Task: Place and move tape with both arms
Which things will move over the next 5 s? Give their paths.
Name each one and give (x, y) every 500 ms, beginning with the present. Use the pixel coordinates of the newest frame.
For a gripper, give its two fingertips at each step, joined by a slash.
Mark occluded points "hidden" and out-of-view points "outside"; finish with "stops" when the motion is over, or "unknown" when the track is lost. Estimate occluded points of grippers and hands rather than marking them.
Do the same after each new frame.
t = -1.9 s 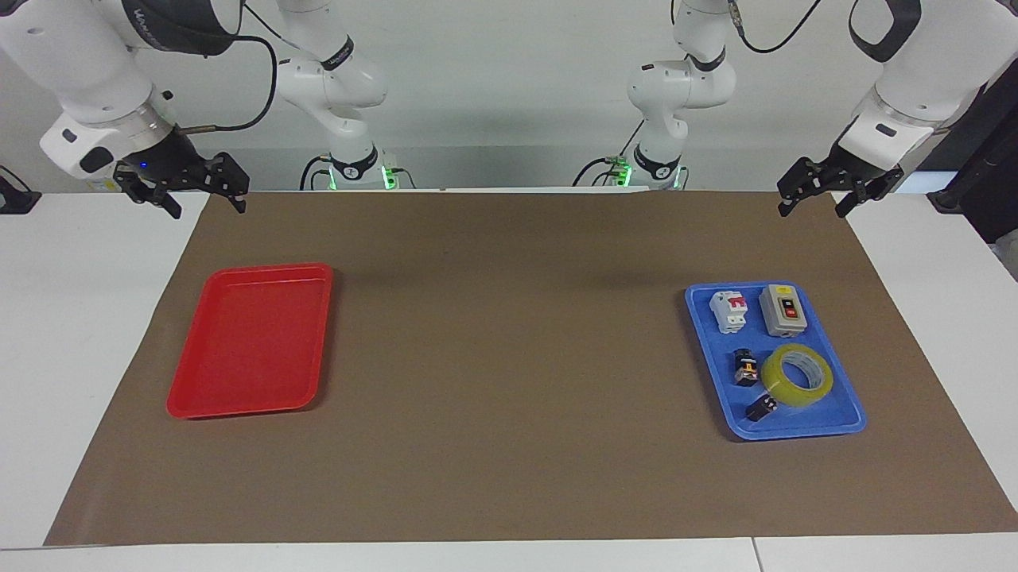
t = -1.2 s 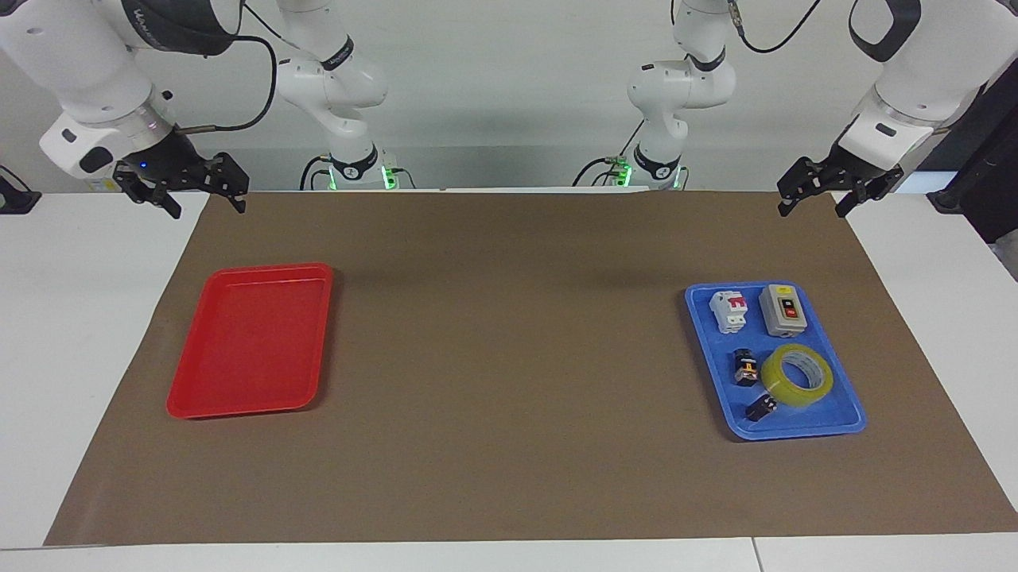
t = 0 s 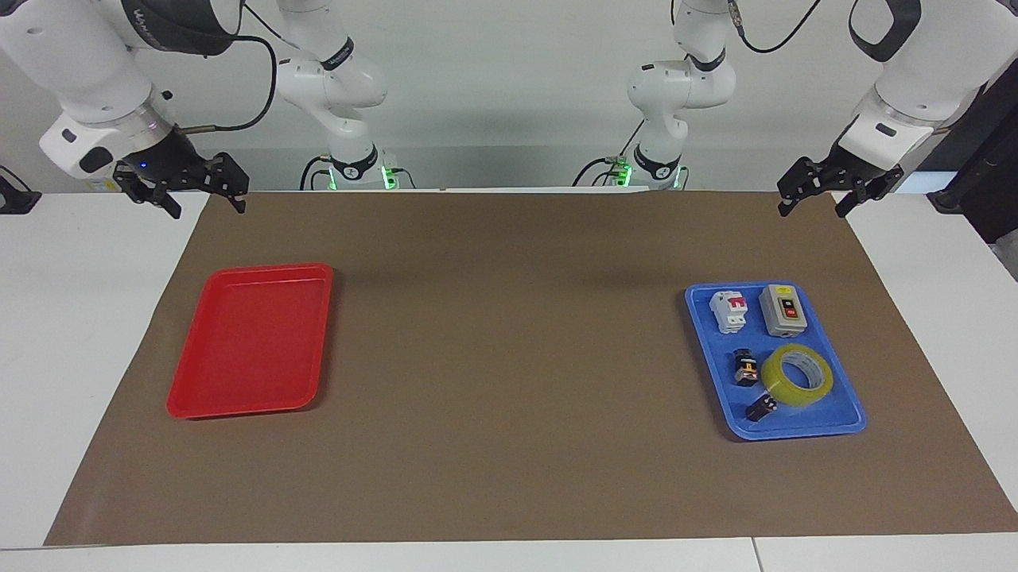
yellow tape roll: (797, 375) (797, 375) (797, 375) (797, 375) (797, 375) (796, 370) (789, 341) (718, 335) (596, 331) (529, 339) (521, 336)
robot's left gripper: (785, 211)/(840, 211) (806, 221)/(861, 220) (824, 299)/(873, 293) (809, 349)/(848, 337) (800, 367)/(833, 349) (798, 368)/(814, 357) (820, 335)/(827, 331) (736, 334)/(745, 332) (613, 328)/(623, 326) (541, 334)/(550, 332) (535, 329)/(561, 323)

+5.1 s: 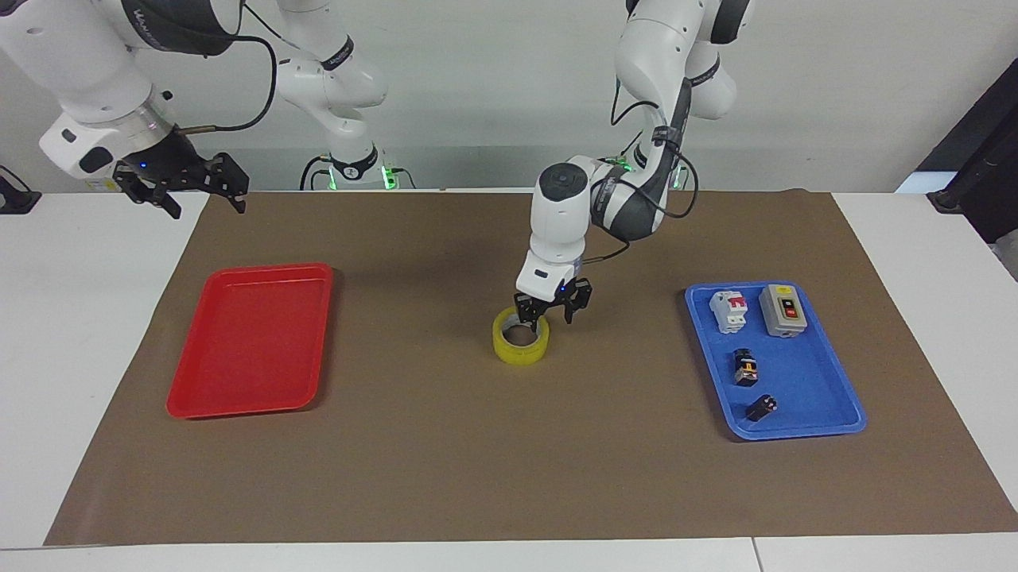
yellow tape roll: (520, 335) (520, 335) (520, 335) (520, 335) (519, 334) (500, 333) (394, 328) (271, 314) (263, 327) stops
robot's left gripper: (537, 327)/(567, 319) (625, 298)/(670, 288) (733, 270)/(781, 263) (782, 225)/(836, 219) (799, 206)/(853, 202) stops
robot's right gripper: (179, 213)/(239, 208) (202, 217)/(261, 212) (381, 275)/(434, 275) (466, 318)/(512, 319) (479, 334)/(515, 334) (482, 333)/(492, 333) (357, 334)/(368, 333) (228, 327)/(239, 325) (233, 336)/(244, 334) (233, 341)/(245, 339) (194, 308)/(246, 297)

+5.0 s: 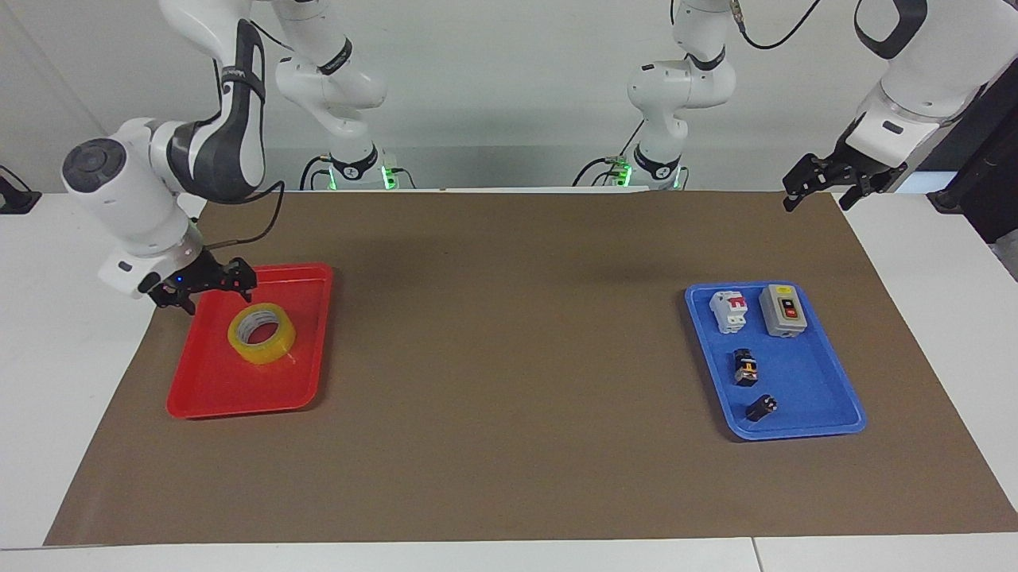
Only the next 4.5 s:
robot's right gripper: (197, 311)/(247, 301) (175, 248)/(236, 240) (191, 203)/(251, 199) (189, 198)/(248, 195) (182, 199)/(241, 196) (187, 200)/(246, 196) (187, 200)/(246, 196) (196, 202)/(256, 197) (188, 211)/(249, 208) (188, 212)/(249, 210)

